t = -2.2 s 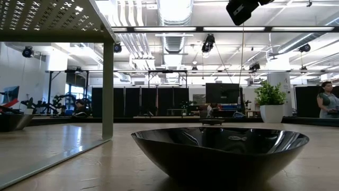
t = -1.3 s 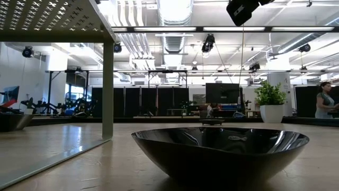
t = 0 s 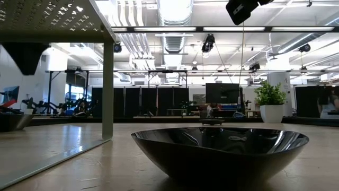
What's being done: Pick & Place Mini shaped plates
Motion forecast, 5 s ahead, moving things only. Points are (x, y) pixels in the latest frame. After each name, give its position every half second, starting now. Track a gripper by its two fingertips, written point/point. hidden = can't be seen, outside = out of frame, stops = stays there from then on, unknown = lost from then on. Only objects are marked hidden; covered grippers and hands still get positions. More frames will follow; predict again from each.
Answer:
black square mini dish: (8, 123) (8, 123) (8, 123) (8, 123) (8, 123) (8, 123) (9, 122) (23, 108) (40, 71) hidden hidden
robot's left gripper: (25, 64)/(29, 65) (28, 87)/(33, 87) (40, 82)/(44, 82) (47, 91)/(52, 91) (35, 99)/(39, 100) (21, 104)/(26, 106) (19, 112)/(23, 113) (35, 102)/(35, 102) (54, 56)/(54, 56) (26, 12)/(26, 12) outside

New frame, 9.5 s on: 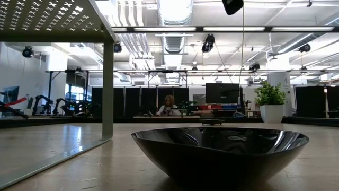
robot's right gripper: outside outside outside outside outside outside outside outside outside (210, 39)/(210, 40) (215, 89)/(217, 90)

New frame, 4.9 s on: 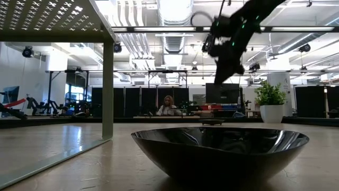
shallow black mini plate: (212, 122) (212, 122) (212, 122) (212, 122) (214, 120) (213, 120) (213, 121) (211, 122) (210, 121) (205, 106) (187, 58)
robot's right gripper: (215, 82)/(216, 83) (215, 104)/(217, 105) (214, 117)/(215, 117) (214, 118)/(216, 118) (215, 119)/(216, 120) (212, 118)/(214, 119) (213, 118)/(214, 119) (213, 119)/(216, 121) (214, 121)/(216, 122) (209, 108)/(209, 108) (192, 55)/(192, 55)

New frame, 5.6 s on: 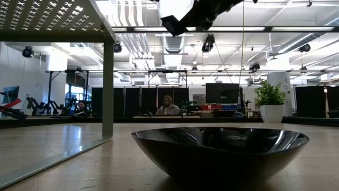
shallow black mini plate: (173, 25) (171, 19) (169, 14) (169, 15) (170, 14) hidden hidden hidden hidden hidden hidden
robot's left gripper: outside (157, 1)/(162, 1) (158, 4)/(161, 5) (160, 5)/(160, 5) (161, 6)/(161, 6) outside outside outside outside outside outside
robot's right gripper: (178, 26)/(178, 26) (174, 14)/(174, 14) (173, 11)/(173, 11) (173, 10)/(173, 11) (176, 8)/(175, 12) outside outside outside stops

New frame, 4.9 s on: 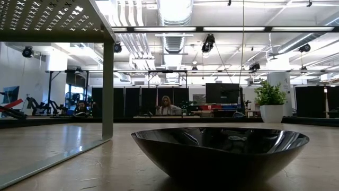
robot's right gripper: outside outside outside (222, 28)/(216, 36) (229, 74)/(221, 80) (227, 104)/(218, 109) (227, 120)/(215, 126) (222, 130)/(210, 135) (218, 133)/(213, 136) (216, 127)/(216, 127) (187, 52)/(187, 52)

